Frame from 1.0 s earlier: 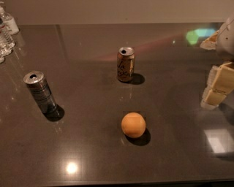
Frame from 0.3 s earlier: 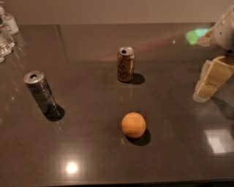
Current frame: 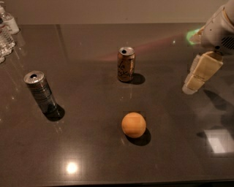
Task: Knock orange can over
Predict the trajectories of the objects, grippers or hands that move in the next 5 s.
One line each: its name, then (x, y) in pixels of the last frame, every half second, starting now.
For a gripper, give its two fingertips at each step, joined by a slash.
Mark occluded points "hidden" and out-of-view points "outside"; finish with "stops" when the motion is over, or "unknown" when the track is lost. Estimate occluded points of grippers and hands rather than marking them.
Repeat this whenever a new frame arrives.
orange soda can: (126, 64) (126, 64) (126, 64) (126, 64) (126, 64) (126, 64) (126, 64) (126, 64) (126, 64) (128, 62) (132, 59)
robot gripper: (188, 91)/(191, 40) (171, 85)/(177, 40) (156, 81)/(165, 40) (145, 79)/(155, 41) (137, 78)/(148, 42) (129, 77)/(141, 44) (124, 77)/(136, 45) (122, 75)/(132, 48) (121, 68)/(125, 56) (124, 66)/(128, 54) (128, 64)/(131, 51)

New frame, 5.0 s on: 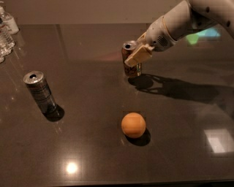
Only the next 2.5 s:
orange soda can: (132, 59) (140, 62) (145, 66) (146, 69) (142, 71) (130, 78)
robot gripper: (128, 64)/(131, 51) (138, 68)/(138, 54) (144, 73)/(142, 58) (145, 76)/(142, 61) (141, 79)/(139, 64) (142, 87)/(131, 55)

